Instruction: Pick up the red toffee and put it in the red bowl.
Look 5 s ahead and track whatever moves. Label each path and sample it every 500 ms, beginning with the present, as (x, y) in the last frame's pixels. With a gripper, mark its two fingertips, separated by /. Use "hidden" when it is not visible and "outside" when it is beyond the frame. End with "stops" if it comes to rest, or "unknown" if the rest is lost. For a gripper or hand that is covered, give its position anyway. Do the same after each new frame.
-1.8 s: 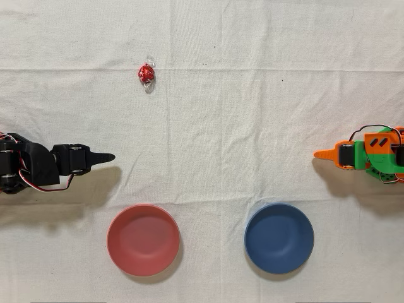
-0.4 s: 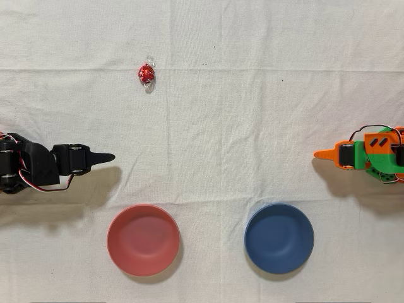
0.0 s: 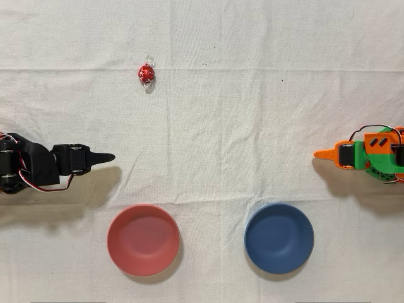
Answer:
gripper: (113, 157)/(113, 157) (113, 157)/(113, 157) (113, 156)/(113, 156) (110, 139)/(110, 139) (119, 78)/(119, 78) (131, 68)/(131, 68) (137, 71)/(137, 71) (137, 73)/(153, 56) (137, 76)/(157, 54) (140, 77)/(159, 56) (147, 75)/(166, 54)

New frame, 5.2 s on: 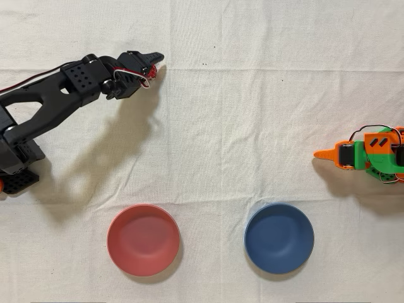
red wrapped toffee: (150, 72) (150, 72) (147, 78) (143, 89) (145, 110) (153, 157) (155, 202) (151, 245) (140, 261) (151, 245) (155, 247)
gripper: (148, 77)/(165, 59) (149, 78)/(158, 69) (146, 83)/(154, 75) (141, 92)/(151, 84) (145, 113)/(155, 105) (154, 157)/(164, 152) (154, 204)/(165, 202) (147, 250)/(158, 251) (136, 263)/(147, 266) (138, 260)/(158, 267) (137, 262)/(164, 273)

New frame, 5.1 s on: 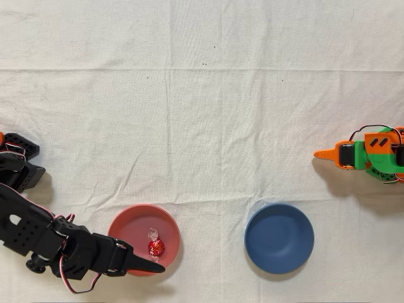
gripper: (138, 261)/(164, 272) (137, 250)/(159, 256) (139, 208)/(139, 208) (131, 171)/(131, 171) (125, 165)/(125, 165) (123, 164)/(123, 164) (114, 163)/(114, 163) stops

